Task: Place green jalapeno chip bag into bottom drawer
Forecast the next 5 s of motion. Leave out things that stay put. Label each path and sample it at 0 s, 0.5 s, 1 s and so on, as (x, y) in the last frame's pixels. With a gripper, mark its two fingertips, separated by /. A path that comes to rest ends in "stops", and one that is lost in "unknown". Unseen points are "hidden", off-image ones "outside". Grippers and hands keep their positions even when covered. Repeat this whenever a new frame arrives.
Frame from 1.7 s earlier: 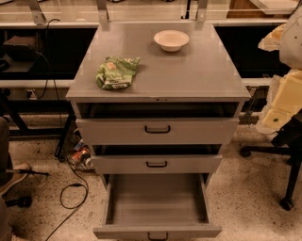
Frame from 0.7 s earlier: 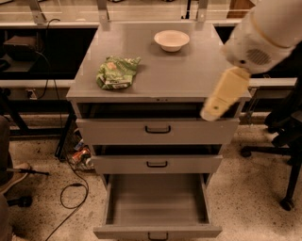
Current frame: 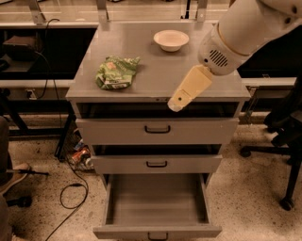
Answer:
green jalapeno chip bag: (117, 73) (117, 73) (117, 73) (117, 73) (117, 73) (117, 73) (119, 72) (130, 75) (157, 84) (184, 100) (188, 126)
robot gripper: (174, 107)/(203, 54) (165, 102)/(194, 52) (141, 90)/(170, 50) (113, 79)/(140, 48) (97, 79)/(125, 51) (99, 79)/(124, 57) (108, 80)/(122, 67) (126, 82)/(130, 77) (152, 89)/(157, 84) (178, 104)/(183, 98) (181, 129)/(186, 123)

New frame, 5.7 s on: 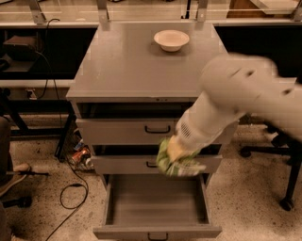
green jalapeno chip bag: (179, 158) (149, 189) (136, 202) (137, 202) (140, 201) (143, 200) (144, 200) (146, 195) (149, 192) (153, 192) (156, 196)
robot gripper: (172, 160)/(177, 154) (144, 191)/(148, 186) (131, 204)/(135, 199) (132, 203)/(136, 199) (136, 202)/(140, 198) (140, 201)/(143, 197) (141, 201)/(144, 197) (144, 196)/(147, 192) (147, 193)/(150, 189) (151, 193)/(153, 189) (153, 194)/(156, 188)

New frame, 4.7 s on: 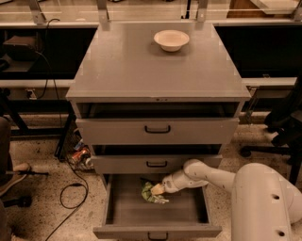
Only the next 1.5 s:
green jalapeno chip bag: (154, 193) (157, 197) (160, 202) (161, 205)
robot gripper: (152, 193)/(154, 189) (154, 195)/(157, 188) (156, 198)/(161, 187) (157, 200)/(163, 187)

